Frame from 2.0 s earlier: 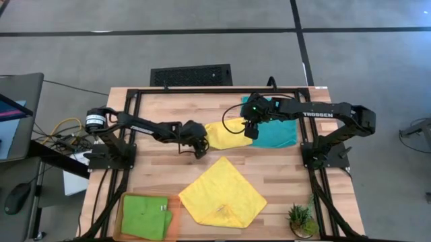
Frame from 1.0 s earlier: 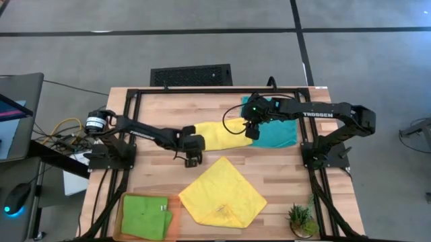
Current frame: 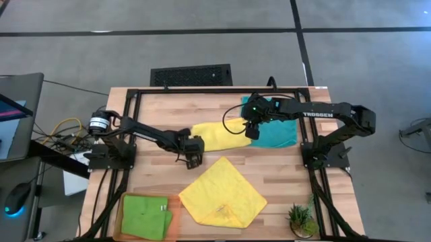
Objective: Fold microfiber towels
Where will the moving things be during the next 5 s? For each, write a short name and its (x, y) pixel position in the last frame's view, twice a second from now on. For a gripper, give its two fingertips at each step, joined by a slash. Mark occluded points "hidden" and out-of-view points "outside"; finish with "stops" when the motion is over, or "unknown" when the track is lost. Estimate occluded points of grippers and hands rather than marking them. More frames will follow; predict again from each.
folded yellow towel: (220, 135) (218, 136) (225, 135) (230, 134) stops
robot's left gripper: (192, 149)/(192, 150) (197, 144)/(197, 144) (212, 135)/(212, 135) (230, 135)/(230, 135) (236, 139)/(236, 139) (238, 135)/(238, 138) (230, 130)/(230, 136) (220, 119)/(222, 125) (218, 118)/(220, 124) (218, 119)/(220, 126) (216, 120)/(218, 126)
robot's right gripper: (243, 124)/(245, 116) (249, 122)/(251, 113) (253, 122)/(255, 113) (254, 123)/(256, 114) (256, 124)/(258, 115) (257, 125)/(259, 116) (257, 125)/(259, 116) (246, 134)/(245, 125) (237, 145)/(236, 136) (237, 138)/(237, 129) (247, 131)/(249, 123)

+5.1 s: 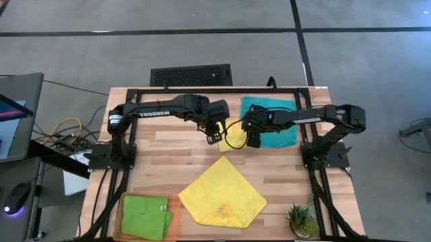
folded yellow towel: (231, 134) (231, 134) (231, 134) (231, 134) (232, 134) (233, 134) (226, 137) (209, 143) (188, 158) (169, 186) (157, 213)
robot's left gripper: (214, 122)/(216, 128) (213, 138)/(218, 141) (217, 141)/(221, 142) (218, 139)/(223, 140) (221, 139)/(225, 139) (222, 140)/(223, 140) (223, 139)/(223, 139) (206, 139)/(206, 139) (185, 154)/(185, 154) (165, 188)/(165, 188) (155, 215)/(155, 215)
robot's right gripper: (248, 132)/(250, 124) (252, 127)/(255, 118) (253, 128)/(255, 119) (253, 128)/(255, 119) (253, 128)/(255, 119) (254, 125)/(257, 116) (254, 124)/(257, 115) (251, 132)/(253, 123) (246, 139)/(247, 130) (243, 149)/(241, 139) (242, 153)/(240, 143)

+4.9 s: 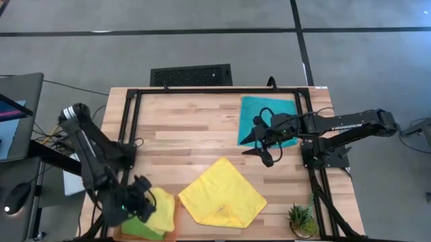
folded yellow towel: (158, 210) (153, 219) (149, 218) stops
robot's left gripper: (156, 210)/(156, 210) (148, 225)/(148, 225) (135, 220)/(137, 221) (130, 217)/(137, 221) (160, 190)/(165, 196) (186, 144)/(191, 150) (216, 140)/(218, 146) (218, 139)/(220, 145) stops
robot's right gripper: (242, 153)/(240, 143) (242, 153)/(240, 143) (242, 153)/(240, 143) (242, 153)/(240, 143) (246, 148)/(245, 139) (278, 145)/(280, 136) (285, 146)/(288, 138) (285, 146)/(286, 137) (282, 148)/(283, 139) (280, 150)/(280, 141) (279, 147)/(279, 144)

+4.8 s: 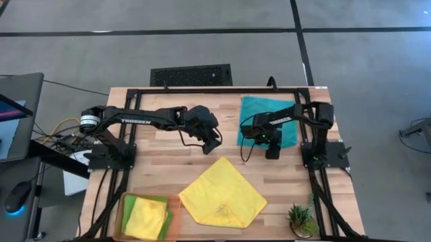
robot's left gripper: (219, 137)/(221, 143) (220, 136)/(221, 144) (233, 138)/(233, 145) (241, 139)/(241, 147) (248, 138)/(249, 145) (243, 135)/(245, 141) (237, 131)/(239, 136) (235, 130)/(236, 136) (240, 135)/(241, 141) (243, 143)/(242, 148) (249, 139)/(250, 145)
robot's right gripper: (279, 149)/(280, 142) (275, 144)/(275, 144) (271, 140)/(271, 140) (269, 138)/(269, 138) (267, 133)/(267, 133) (267, 133)/(267, 133) (271, 133)/(271, 133) (272, 128)/(272, 127) stops

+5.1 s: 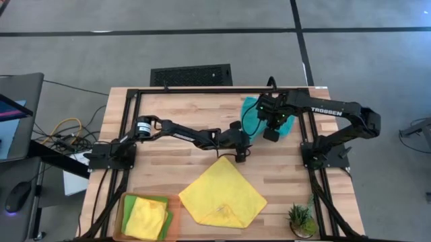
teal towel: (267, 118) (267, 118) (267, 118) (267, 118) (266, 118) (263, 118) (261, 128) (257, 129) (254, 130) stops
robot's left gripper: (251, 138)/(252, 144) (251, 137)/(253, 142) (246, 137)/(248, 142) (241, 133)/(241, 136) (234, 135)/(234, 135) (228, 131)/(228, 131) (226, 131)/(226, 131) (222, 126)/(222, 126) stops
robot's right gripper: (270, 126)/(270, 125) (270, 126)/(270, 125) (270, 125)/(270, 125) (270, 125)/(270, 124) (271, 126)/(271, 125) (267, 129)/(268, 127) (261, 139)/(261, 132) (258, 150)/(258, 144) (257, 164)/(257, 158) (259, 166)/(258, 161) (256, 163)/(255, 158)

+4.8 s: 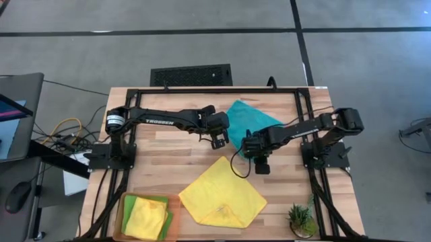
robot's left gripper: (221, 128)/(221, 128) (220, 128)/(220, 128) (220, 128)/(220, 128) (220, 128)/(220, 128) (216, 129)/(216, 129) (213, 133)/(213, 133) stops
robot's right gripper: (256, 161)/(255, 156) (256, 165)/(255, 161) (256, 167)/(256, 163) (256, 164)/(256, 163) (257, 162)/(257, 162) (259, 161)/(259, 160) (255, 163)/(255, 159) (251, 168)/(251, 163) (250, 171)/(249, 166) stops

